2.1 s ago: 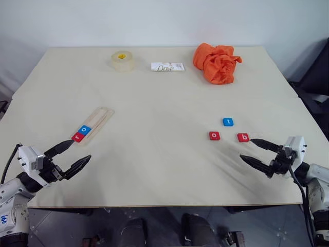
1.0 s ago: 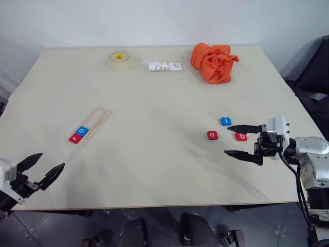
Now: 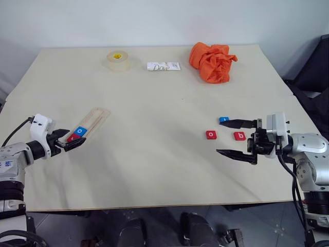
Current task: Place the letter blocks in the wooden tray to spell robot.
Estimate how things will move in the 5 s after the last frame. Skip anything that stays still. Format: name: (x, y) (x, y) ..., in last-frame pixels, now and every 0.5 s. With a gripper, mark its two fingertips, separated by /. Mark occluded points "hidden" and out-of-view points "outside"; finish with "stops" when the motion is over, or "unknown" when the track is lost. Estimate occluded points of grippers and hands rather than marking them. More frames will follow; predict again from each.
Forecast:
wooden tray: (89, 128) (89, 128) (103, 130) (120, 132) (140, 138) (164, 153) (178, 159) stops
red letter r block: (73, 138) (74, 138) (87, 139) (104, 140) (122, 143) (144, 153) (156, 157) stops
blue letter o block: (80, 132) (80, 132) (94, 133) (112, 135) (131, 139) (154, 152) (167, 157) stops
red letter b block: (240, 136) (240, 136) (241, 136) (243, 137) stops
red letter o block: (211, 135) (211, 135) (212, 135) (214, 136) stops
blue letter t block: (224, 121) (224, 121) (226, 121) (228, 122) stops
left gripper: (70, 131)/(86, 138) (72, 132)/(88, 140) (87, 132)/(100, 143) (106, 132)/(115, 146) (126, 135)/(131, 151) (150, 145)/(150, 164) (162, 149)/(162, 169) (152, 147)/(152, 169) (141, 144)/(141, 169) (135, 142)/(136, 167) (137, 140)/(138, 165)
right gripper: (219, 123)/(216, 150) (218, 121)/(215, 148) (222, 124)/(220, 152) (226, 131)/(225, 159) (231, 139)/(232, 166) (240, 152)/(239, 177) (240, 151)/(238, 175) (247, 145)/(237, 163) (253, 138)/(236, 152) (265, 144)/(243, 153) (275, 152)/(252, 158)

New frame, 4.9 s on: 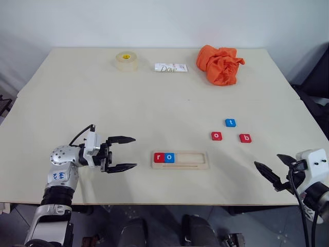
red letter b block: (245, 138) (242, 137) (241, 137) (240, 135) (237, 141) (232, 157) (230, 159) (230, 159) (232, 160) (228, 155) (218, 144)
left gripper: (136, 139)/(137, 165) (138, 140)/(139, 166) (139, 145)/(138, 171) (136, 147)/(136, 173) (132, 146)/(132, 171) (131, 145)/(131, 170) (131, 145)/(131, 170) (133, 148)/(133, 174) (131, 151)/(130, 178) (131, 149)/(130, 176) (131, 146)/(131, 172)
right gripper: (277, 154)/(254, 162) (267, 141)/(245, 146) (255, 137)/(238, 140) (246, 134)/(234, 136) (244, 140)/(231, 142) (239, 153)/(224, 155) (239, 146)/(217, 153) (228, 143)/(224, 165) (228, 147)/(229, 169) (225, 150)/(225, 163) (217, 137)/(215, 150)

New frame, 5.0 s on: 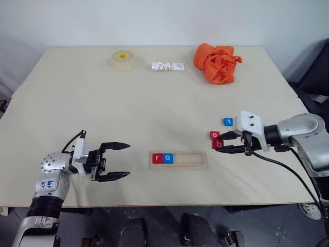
red letter b block: (218, 144) (190, 151) (180, 154) (179, 157) (178, 157) (178, 157) (177, 158) (176, 160) stops
right gripper: (217, 137)/(215, 150) (189, 146)/(187, 157) (179, 148)/(178, 159) (178, 151)/(176, 163) (177, 145)/(176, 166) (176, 144)/(176, 162) (178, 148)/(178, 156) (179, 152)/(178, 154) (175, 149)/(174, 151) (173, 150)/(173, 152) (183, 147)/(182, 152)

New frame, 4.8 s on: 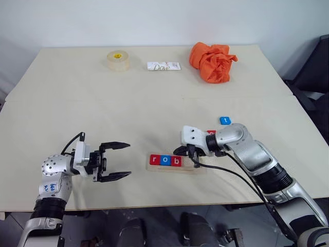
red letter o block: (211, 135) (213, 135) (213, 135) (212, 135) (213, 135) (212, 134) (212, 134) (222, 146) (224, 155) (224, 160) (223, 159)
left gripper: (131, 145)/(132, 172) (130, 142)/(132, 168) (130, 139)/(132, 165) (130, 137)/(132, 163) (130, 137)/(132, 163) (131, 139)/(132, 164) (131, 140)/(132, 165) (131, 140)/(132, 165) (132, 140)/(133, 165) (132, 140)/(134, 166) (132, 143)/(133, 169)
right gripper: (174, 151)/(173, 153) (197, 140)/(195, 151) (224, 141)/(215, 153) (251, 141)/(236, 156) (239, 136)/(222, 146) (219, 131)/(201, 136) (217, 131)/(204, 133) (228, 143)/(216, 145) (231, 150)/(215, 152) (231, 149)/(213, 157) (227, 141)/(216, 161)

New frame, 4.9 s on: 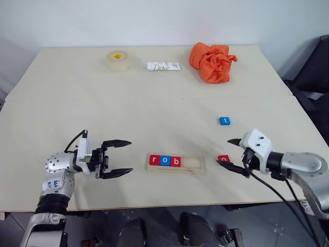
red letter o block: (224, 160) (222, 156) (220, 152) (213, 147) (197, 155) (186, 161) (187, 160) (187, 160) (187, 161) stops
left gripper: (132, 143)/(133, 169) (129, 145)/(131, 171) (127, 147)/(128, 174) (124, 147)/(126, 174) (126, 148)/(128, 176) (127, 150)/(129, 177) (127, 149)/(129, 177) (127, 148)/(129, 175) stops
right gripper: (227, 141)/(216, 161) (224, 142)/(216, 159) (220, 143)/(216, 157) (212, 141)/(212, 153) (196, 149)/(195, 161) (186, 155)/(185, 167) (187, 153)/(186, 165) (185, 152)/(184, 170) (185, 150)/(184, 166) (187, 151)/(186, 155) (186, 151)/(186, 155)

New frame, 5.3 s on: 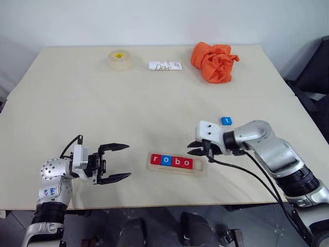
blue letter t block: (226, 121) (226, 121) (225, 121) (225, 120) (225, 121) (227, 131) (229, 146) (229, 152) (229, 157) stops
left gripper: (130, 146)/(132, 173) (131, 145)/(133, 171) (132, 143)/(134, 170) (132, 144)/(134, 170) (131, 145)/(133, 172) (131, 142)/(133, 168) (131, 140)/(133, 166) (132, 140)/(134, 166) (133, 140)/(135, 167) (132, 146)/(134, 174) (131, 150)/(132, 179)
right gripper: (187, 147)/(187, 153) (204, 134)/(198, 144) (222, 123)/(208, 131) (234, 111)/(216, 118) (230, 115)/(214, 120) (232, 127)/(219, 129) (235, 140)/(221, 146) (235, 142)/(220, 153) (235, 141)/(224, 161) (231, 147)/(226, 162) (227, 150)/(228, 162)

